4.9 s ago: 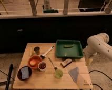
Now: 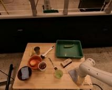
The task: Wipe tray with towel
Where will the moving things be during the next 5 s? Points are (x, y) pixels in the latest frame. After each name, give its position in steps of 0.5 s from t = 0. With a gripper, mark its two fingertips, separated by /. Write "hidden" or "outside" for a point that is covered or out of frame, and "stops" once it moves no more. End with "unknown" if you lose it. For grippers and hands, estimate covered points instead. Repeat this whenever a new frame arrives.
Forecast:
grey folded towel: (75, 74) (75, 74) (75, 74) (74, 74) (74, 74) (74, 72) (74, 71) (74, 69) (73, 68) (73, 66) (73, 65)
robot's right gripper: (81, 83)/(76, 70) (81, 83)/(76, 71) (81, 84)/(75, 71) (80, 82)/(74, 70) (79, 80)/(74, 71) (76, 76)/(75, 74) (77, 75)/(76, 74) (78, 73)/(77, 72) (78, 70)/(77, 69) (77, 67)/(77, 66) (76, 64)/(75, 63)

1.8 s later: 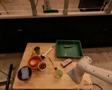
grey folded towel: (74, 75) (74, 73) (74, 71) (74, 70) (73, 68) (73, 67) (73, 65) (73, 64) (73, 63) (72, 62) (72, 61)
robot's right gripper: (79, 82)/(74, 70) (77, 78)/(75, 73) (76, 76)/(76, 75) (78, 73)/(77, 73) (78, 71)/(77, 71) (77, 68)/(77, 68) (77, 66)/(76, 65) (75, 63)/(74, 62) (73, 60)/(73, 59) (72, 58)/(71, 57) (71, 56)/(71, 55)

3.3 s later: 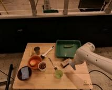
grey folded towel: (73, 64) (73, 63) (73, 62) (72, 62) (72, 61) (72, 60) (71, 59) (71, 58) (71, 57) (71, 56) (70, 55)
robot's right gripper: (76, 64)/(75, 63) (74, 61)/(73, 60) (72, 58)/(72, 57) (71, 56)/(71, 56) (71, 55)/(71, 54) (71, 55)/(71, 54) (71, 54)/(71, 54) (72, 54)/(71, 54) stops

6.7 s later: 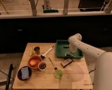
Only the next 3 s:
robot's right gripper: (72, 53)/(72, 52) (72, 53)/(72, 52) (72, 53)/(72, 52) (73, 52)/(72, 51) (70, 52)/(70, 52) (69, 54)/(69, 54) (73, 54)/(73, 53)

